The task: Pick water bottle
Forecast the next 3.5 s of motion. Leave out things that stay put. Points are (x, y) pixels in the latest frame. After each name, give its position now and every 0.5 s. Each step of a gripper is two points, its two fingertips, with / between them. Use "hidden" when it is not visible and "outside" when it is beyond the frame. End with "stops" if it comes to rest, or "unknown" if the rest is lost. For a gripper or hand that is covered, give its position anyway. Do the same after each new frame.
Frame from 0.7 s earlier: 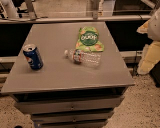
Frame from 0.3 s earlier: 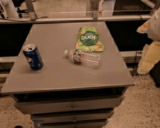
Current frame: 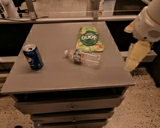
robot gripper: (128, 70)/(125, 30) (102, 68)/(101, 32) (89, 69)/(89, 35) (83, 71)/(83, 38) (77, 73)/(77, 42) (77, 71)/(78, 44) (78, 66)/(79, 46) (78, 61)/(79, 48)

